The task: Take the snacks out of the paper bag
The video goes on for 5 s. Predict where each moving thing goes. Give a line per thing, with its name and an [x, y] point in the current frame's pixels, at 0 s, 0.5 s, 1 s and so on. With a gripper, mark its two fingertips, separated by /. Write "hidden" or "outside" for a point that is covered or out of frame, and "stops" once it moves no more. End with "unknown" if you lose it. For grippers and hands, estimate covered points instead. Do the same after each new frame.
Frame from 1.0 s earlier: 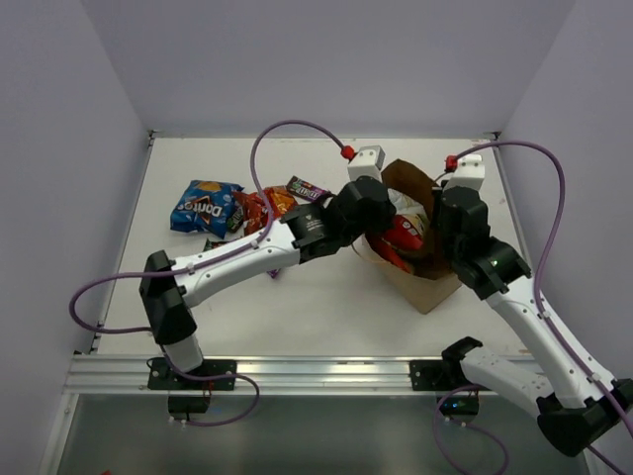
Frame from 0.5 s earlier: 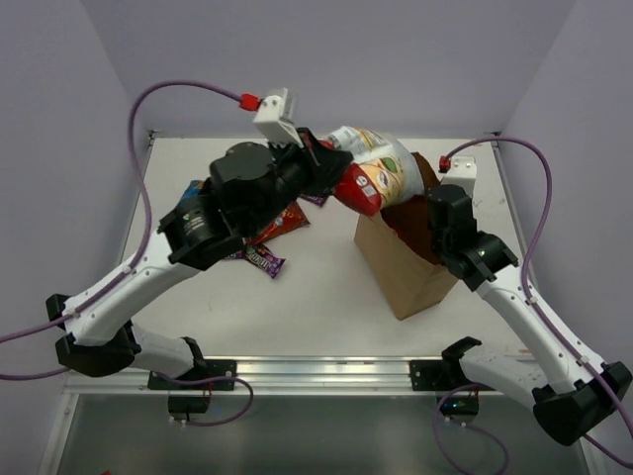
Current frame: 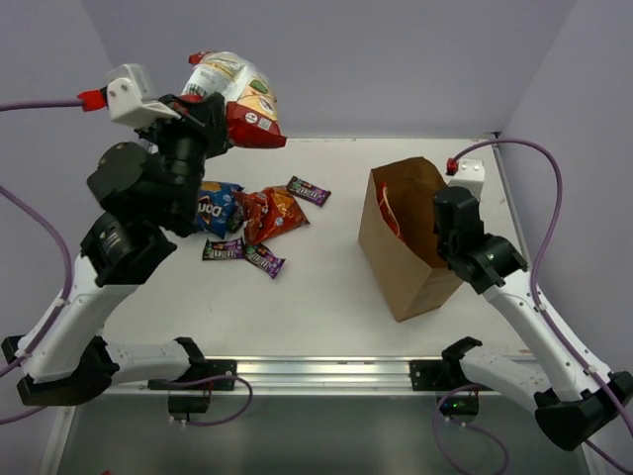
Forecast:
white and red chip bag: [233, 101] [345, 136] [357, 179] [356, 192] hidden hidden [348, 197] [345, 196] [348, 198] [352, 200] [359, 201]
cream and red cassava chip bag: [395, 228] [393, 229] [392, 229] [394, 238] [402, 255] [408, 263] [408, 265] [404, 256] [343, 186] [294, 159] [289, 217]
brown paper bag: [409, 237] [413, 240] [413, 240] [415, 241] [418, 241] [417, 239] [415, 239] [412, 236] [419, 231] [426, 228] [430, 230]
robot's left gripper: [224, 96]/[224, 96] [338, 125]/[338, 125] [319, 184]/[347, 179] [364, 131]/[401, 138] [377, 220]/[414, 230] [365, 226]/[404, 233] [370, 233]/[408, 237] [378, 244]/[380, 244] [380, 184]/[380, 184] [259, 123]/[259, 123] [327, 208]/[327, 208]
robot's right gripper: [456, 210]/[456, 210] [458, 214]/[458, 214] [457, 213]/[457, 213] [459, 205]/[459, 205] [460, 199]/[460, 199] [459, 199]/[459, 199] [449, 199]/[449, 199] [442, 202]/[442, 202] [435, 208]/[435, 208] [447, 211]/[447, 211] [458, 207]/[458, 207]

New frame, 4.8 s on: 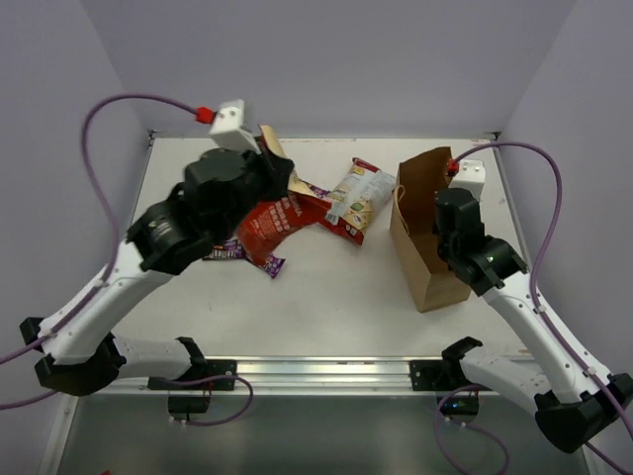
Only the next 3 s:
cream and red cassava chip bag: [277, 203] [315, 249] [321, 281] [336, 284] [331, 293] stops
brown paper bag: [430, 230] [429, 230] [435, 220] [453, 216] [455, 224] stops
robot's left gripper: [293, 165]/[293, 165] [309, 252]/[309, 252] [287, 296]/[293, 294] [270, 246]/[306, 242] [238, 216]/[279, 214] [189, 174]/[236, 168] [90, 189]/[137, 181]
robot's right gripper: [454, 209]/[454, 209] [458, 208]/[458, 208] [466, 199]/[466, 199] [482, 202]/[482, 202] [469, 197]/[504, 210] [516, 199]/[563, 219] [587, 265]/outside

